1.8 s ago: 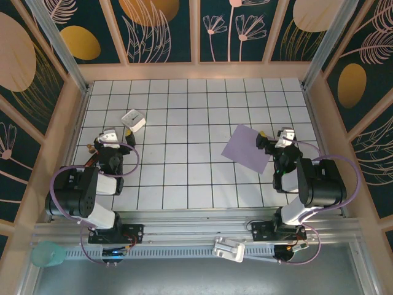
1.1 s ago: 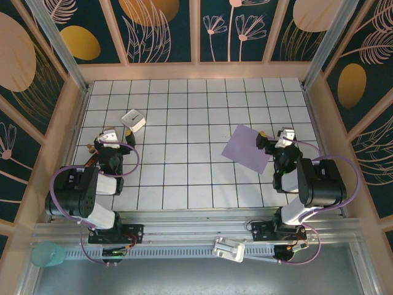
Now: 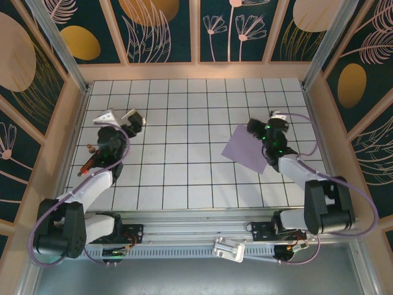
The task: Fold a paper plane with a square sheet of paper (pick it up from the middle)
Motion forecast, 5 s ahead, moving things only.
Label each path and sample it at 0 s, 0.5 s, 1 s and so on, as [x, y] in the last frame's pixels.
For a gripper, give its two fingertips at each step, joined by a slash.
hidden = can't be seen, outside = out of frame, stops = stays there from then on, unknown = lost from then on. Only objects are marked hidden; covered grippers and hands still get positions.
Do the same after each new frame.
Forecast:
purple square paper sheet: [249, 148] [245, 147] [204, 148] [204, 148] [204, 148] [204, 148] [204, 148] [203, 148] [210, 148] [210, 152] [207, 154]
robot's left gripper: [115, 120]/[134, 112] [141, 124]/[159, 118] [142, 130]/[160, 124] [184, 142]/[204, 140] [195, 140]/[215, 143] [194, 145]/[214, 149] [195, 147]/[214, 151] [195, 147]/[213, 150] [206, 150]/[215, 150] [207, 149]/[210, 147] [199, 158]/[203, 156]
robot's right gripper: [255, 121]/[270, 127] [237, 149]/[245, 151] [193, 149]/[202, 151] [238, 121]/[253, 129] [251, 134]/[267, 143] [252, 133]/[267, 142] [251, 135]/[267, 144] [252, 134]/[267, 143] [251, 135]/[267, 145] [243, 132]/[258, 138] [215, 149]/[223, 152]

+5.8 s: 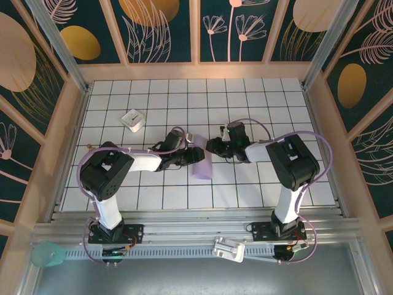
robot's right gripper: [206, 147]/[210, 149] [204, 146]/[207, 147] [204, 143]/[209, 145] [216, 140]/[222, 143] [217, 142]/[223, 145] stops

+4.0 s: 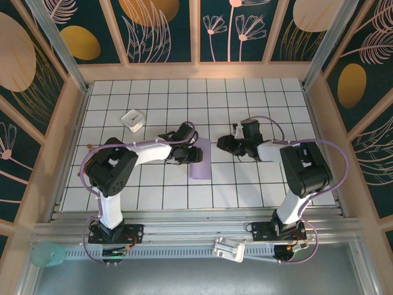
robot's right gripper: [217, 144]/[223, 147] [217, 144]/[223, 147] [217, 144]/[223, 147] [217, 144]/[223, 147] [217, 144]/[223, 147] [217, 144]/[223, 147] [217, 144]/[223, 147] [216, 148]/[218, 149] [209, 157]/[209, 157] stops

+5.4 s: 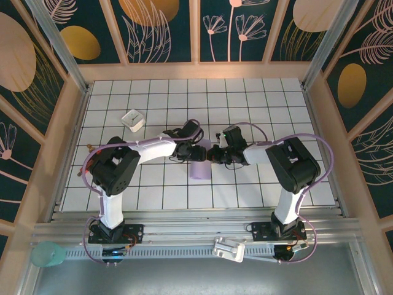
robot's left gripper: [189, 156]/[201, 157] [196, 149]/[202, 149] [191, 156]/[196, 155] [192, 148]/[196, 147] [191, 146]/[195, 145] [194, 141]/[196, 141] [191, 141]/[195, 141] [195, 151]/[198, 150] [190, 158]/[193, 157] [195, 162]/[198, 161] [191, 168]/[194, 167]

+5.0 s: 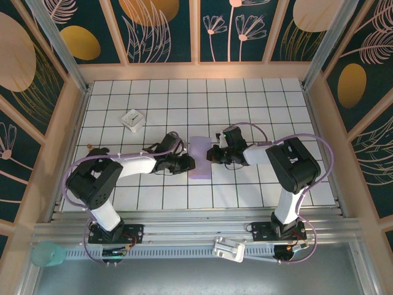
robot's left gripper: [191, 168]/[195, 167] [190, 172]/[191, 171] [191, 171]/[194, 170] [187, 174]/[191, 173] [193, 159]/[195, 159] [191, 167]/[192, 167] stops
robot's right gripper: [208, 158]/[208, 158] [208, 158]/[208, 158] [208, 158]/[208, 158] [208, 158]/[208, 158] [208, 158]/[208, 158] [208, 158]/[208, 158] [208, 158]/[208, 158] [205, 149]/[208, 149] [190, 154]/[190, 154] [187, 154]/[187, 154] [189, 149]/[189, 149]

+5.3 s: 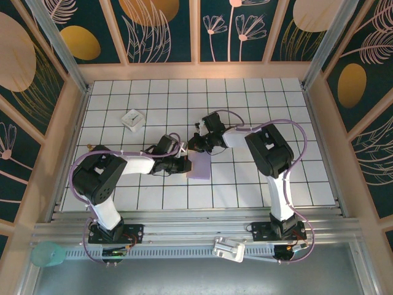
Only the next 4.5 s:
robot's left gripper: [190, 169]/[190, 169] [189, 170]/[190, 169] [189, 169]/[190, 169] [189, 169]/[190, 169] [189, 169]/[190, 169] [190, 169]/[190, 169] [190, 169]/[190, 169] [190, 168]/[190, 168] [185, 164]/[189, 164] [193, 152]/[193, 152]
robot's right gripper: [189, 148]/[189, 148] [189, 146]/[189, 146] [189, 145]/[189, 145] [190, 142]/[190, 142] [190, 139]/[190, 139] [194, 128]/[194, 128] [203, 131]/[203, 131] [193, 142]/[193, 142] stops

